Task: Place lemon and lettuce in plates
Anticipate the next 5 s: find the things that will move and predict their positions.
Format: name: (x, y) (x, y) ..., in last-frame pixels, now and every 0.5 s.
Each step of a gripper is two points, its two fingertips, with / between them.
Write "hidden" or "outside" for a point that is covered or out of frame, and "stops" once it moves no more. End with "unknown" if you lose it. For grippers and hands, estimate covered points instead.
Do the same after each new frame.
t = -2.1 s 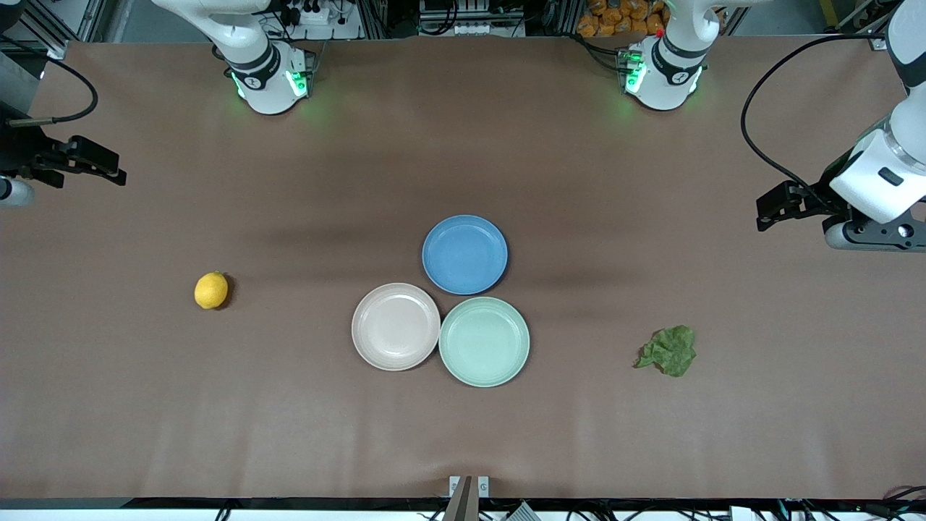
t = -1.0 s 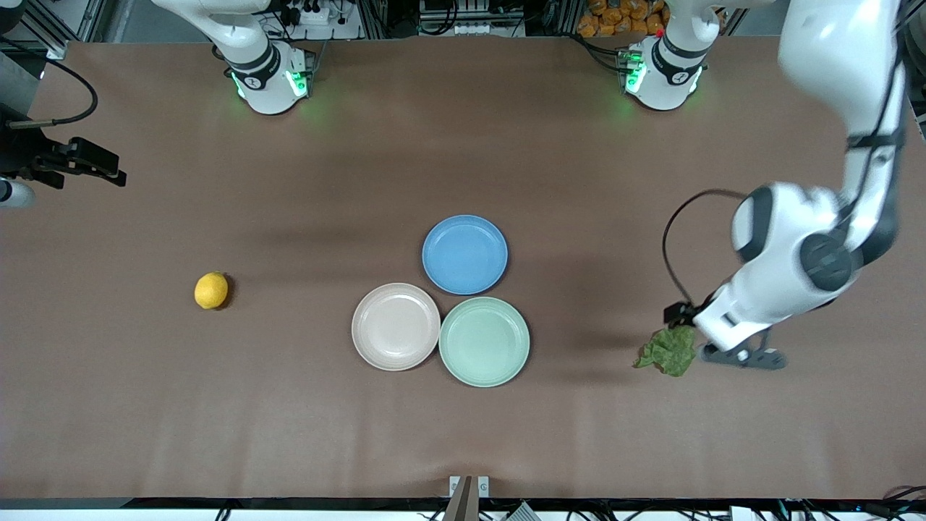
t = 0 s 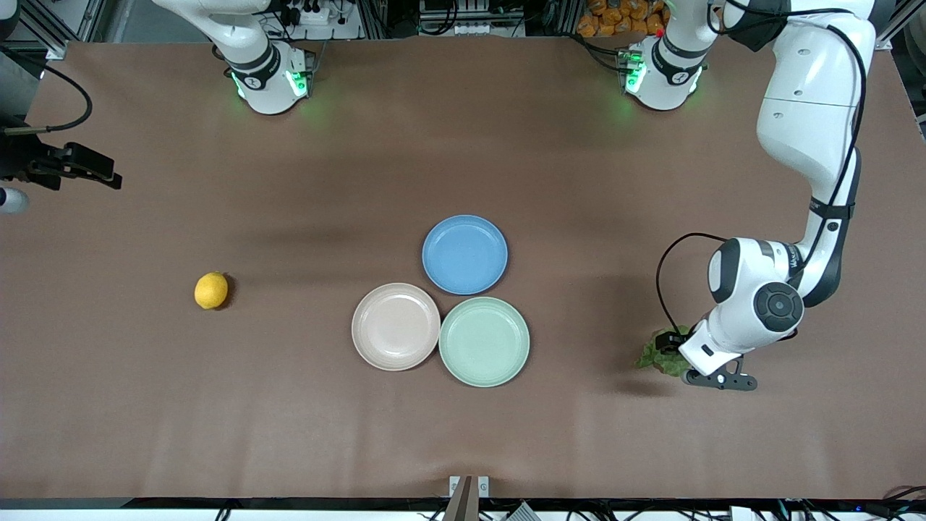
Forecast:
green lettuce leaf: (667, 350) (666, 352) (666, 354) (660, 361) (652, 369) (588, 360) (514, 356) (490, 348) (503, 352) stops
robot's left gripper: (663, 351)/(703, 355) (659, 352)/(699, 356) (659, 354)/(686, 357) (667, 358)/(669, 359) (657, 368)/(659, 368) (596, 358)/(597, 358) (518, 352)/(519, 352) (489, 342)/(494, 342) (481, 341)/(515, 341) (543, 332)/(589, 326) (607, 294)/(657, 290)
robot's right gripper: (63, 185)/(119, 183) (70, 195)/(124, 194) (103, 224)/(152, 224) (132, 252)/(177, 252) (152, 269)/(194, 270) (175, 287)/(214, 288) (188, 294)/(225, 295) (182, 297)/(218, 296) (189, 297)/(224, 296) stops

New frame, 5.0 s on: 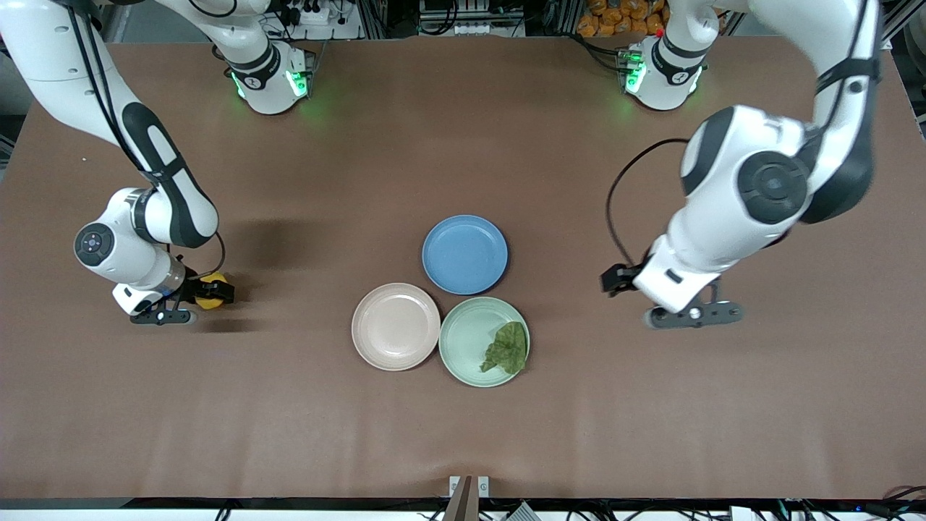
yellow lemon: (211, 291) (211, 291) (210, 292) (218, 295) (253, 297) (294, 299) (327, 301) (359, 304) (385, 306) (390, 312) (396, 317)
robot's left gripper: (613, 292)/(663, 289) (697, 263)/(752, 264) (731, 228)/(788, 228) (758, 220)/(818, 217) (777, 223)/(838, 218) (787, 224)/(847, 218) (779, 223)/(839, 218) (769, 221)/(830, 217) (777, 218)/(839, 214) (775, 215)/(836, 211) (772, 215)/(832, 211)
robot's right gripper: (195, 300)/(230, 299) (203, 301)/(227, 300) (209, 301)/(230, 300) (208, 306)/(231, 305) (248, 307)/(271, 308) (291, 310)/(314, 309) (333, 316)/(356, 316) (359, 314)/(381, 315) (379, 318)/(402, 318) (386, 323)/(408, 324) (383, 323)/(414, 323)

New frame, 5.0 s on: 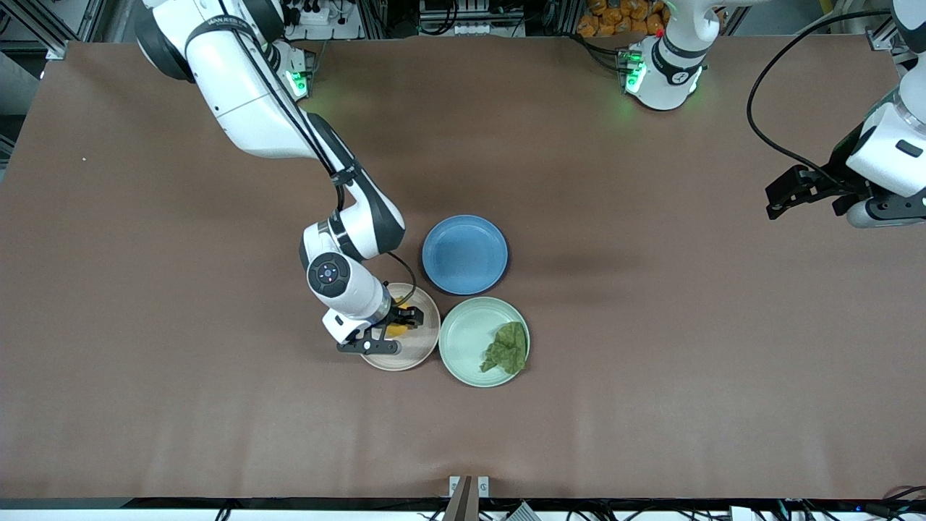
robot's right gripper: (382, 323)/(415, 323) (377, 326)/(414, 326) (379, 327)/(416, 329) (364, 331)/(401, 335) (329, 336)/(367, 341) (283, 338)/(323, 338) (233, 333)/(274, 332) (187, 329)/(229, 326) (149, 291)/(197, 287) (110, 241)/(163, 236) (84, 207)/(142, 202)

